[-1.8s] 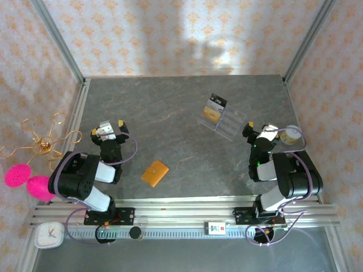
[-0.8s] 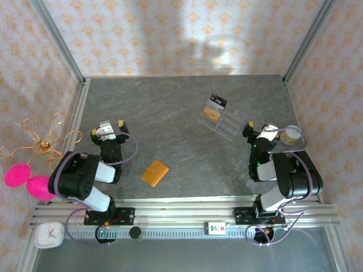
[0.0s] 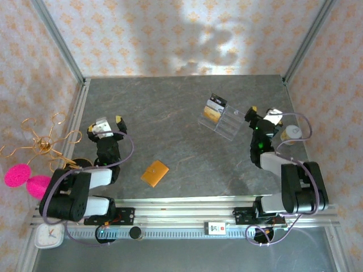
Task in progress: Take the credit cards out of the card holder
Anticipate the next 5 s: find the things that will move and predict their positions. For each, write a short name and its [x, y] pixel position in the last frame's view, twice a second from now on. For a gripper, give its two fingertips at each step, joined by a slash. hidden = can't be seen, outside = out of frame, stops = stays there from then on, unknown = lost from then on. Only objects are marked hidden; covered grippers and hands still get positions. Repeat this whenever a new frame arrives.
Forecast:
clear acrylic card stand: [222, 120] [222, 120] [222, 120] [222, 120] [222, 120] [222, 119] [219, 119] [216, 119] [212, 120] stops
robot's left gripper: [95, 124]/[116, 117] [91, 121]/[105, 108] [103, 119]/[112, 108] [133, 122]/[142, 114] [152, 118]/[164, 114] [152, 121]/[164, 118] [149, 124]/[163, 121] [150, 123]/[164, 120] [150, 123]/[164, 121] stops
robot's right gripper: [256, 109]/[274, 118] [259, 110]/[269, 125] [248, 120]/[257, 130] [244, 125]/[253, 134] [242, 123]/[250, 129] [241, 116]/[246, 121] [239, 115]/[241, 117] [231, 115]/[237, 119] [230, 120]/[237, 124] [227, 127]/[233, 130] [227, 126]/[232, 128]

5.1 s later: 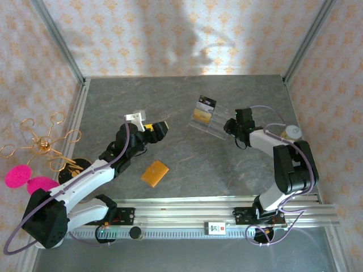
orange leather card holder: [155, 173] [155, 173] [155, 173] [155, 173] [157, 175] [163, 177] [168, 180] [171, 182] [169, 182] [169, 181] [185, 176]
clear acrylic card stand: [212, 119] [207, 121] [200, 124] [188, 131] [181, 135] stops
robot's left gripper: [153, 125]/[165, 123] [153, 126]/[165, 123] [149, 127]/[162, 124] [142, 134]/[156, 131] [139, 139]/[154, 134] [146, 167]/[159, 163] [159, 175]/[169, 173] [151, 171]/[165, 168] [138, 157]/[154, 153] [140, 159]/[156, 156] [147, 160]/[161, 158]
robot's right gripper: [228, 126]/[232, 129] [230, 126]/[231, 126] [214, 131]/[215, 131] [202, 136]/[204, 136] [198, 127]/[208, 128] [193, 144]/[202, 144] [193, 150]/[202, 149] [174, 178]/[184, 172] [171, 177]/[180, 170] [173, 172]/[173, 172] [196, 166]/[196, 166]

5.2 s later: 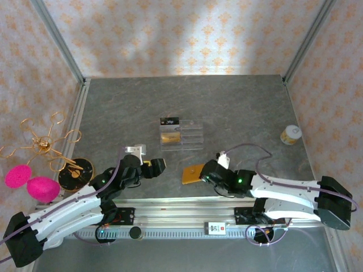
orange leather card holder: [195, 173] [191, 175] [188, 177] [185, 179] [182, 178] [181, 174] [180, 174] [178, 171] [176, 164] [170, 152] [164, 149]
robot's left gripper: [150, 162]/[163, 161] [153, 166]/[165, 166] [151, 165]/[162, 164] [149, 165]/[161, 164] [149, 166]/[162, 164] [153, 165]/[165, 164] [153, 165]/[165, 164] [155, 165]/[167, 164] [160, 166]/[169, 166] [159, 157]/[164, 157] [157, 151]/[158, 152]
robot's right gripper: [204, 171]/[204, 171] [191, 176]/[197, 183] [191, 167]/[203, 169] [188, 176]/[199, 173] [189, 178]/[191, 178] [187, 173]/[190, 173] [187, 179]/[197, 176] [186, 176]/[186, 176] [183, 167]/[183, 167] [176, 155]/[176, 155] [173, 151]/[173, 151]

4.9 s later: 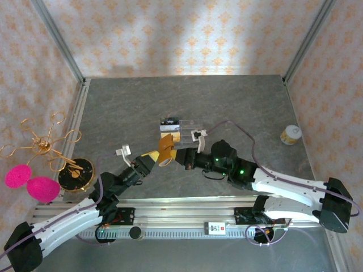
orange leather card holder: [166, 150] [157, 147] [167, 154] [175, 160] [172, 157] [173, 158] [172, 157] [172, 157] [172, 159] [174, 160] [184, 170]
robot's left gripper: [158, 152]/[158, 153] [157, 150]/[157, 151] [161, 154]/[161, 154] [174, 161]/[175, 162] [172, 159]/[173, 160] [170, 159]/[172, 159] [170, 160]/[171, 160] [171, 161]/[172, 161] [171, 161]/[172, 162] [172, 163]/[173, 163] [177, 170]/[183, 169]
robot's right gripper: [172, 152]/[172, 152] [168, 152]/[168, 152] [177, 154]/[180, 154] [178, 151]/[188, 152] [173, 154]/[182, 155] [186, 157]/[186, 157] [197, 155]/[206, 155] [185, 159]/[194, 159] [184, 158]/[188, 157] [187, 160]/[187, 160] [196, 173]/[196, 173]

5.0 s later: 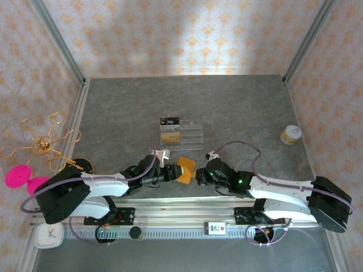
orange leather card holder: [184, 170] [176, 168] [174, 166] [184, 167] [183, 167] [183, 167] [184, 168] stops
robot's left gripper: [178, 170]/[183, 169] [163, 158]/[172, 156] [159, 160]/[168, 159] [164, 165]/[171, 164] [164, 164]/[171, 163] [164, 163]/[171, 162] [163, 166]/[171, 165] [166, 164]/[172, 163] [163, 163]/[172, 162] [169, 162]/[174, 161] [172, 165]/[176, 164]
robot's right gripper: [196, 173]/[196, 173] [181, 164]/[181, 164] [189, 162]/[189, 162] [207, 169]/[210, 169] [202, 156]/[211, 156] [192, 165]/[192, 165] [196, 169]/[196, 169] stops

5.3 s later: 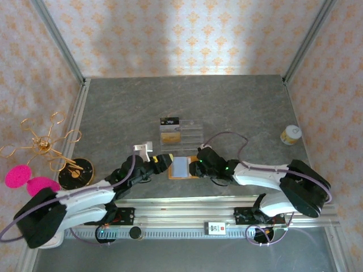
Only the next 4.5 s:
robot's left gripper: [164, 157]/[172, 156] [154, 159]/[164, 156] [151, 160]/[163, 157] [152, 161]/[162, 159] [164, 165]/[166, 165] [174, 164]/[174, 164] [179, 167]/[179, 167] stops
robot's right gripper: [192, 167]/[199, 167] [173, 165]/[187, 161] [173, 167]/[190, 162] [176, 167]/[184, 165] [181, 166]/[181, 166] [184, 169]/[184, 169] [184, 169]/[185, 169] [195, 167]/[201, 168] [187, 161]/[192, 161] [197, 171]/[198, 172]

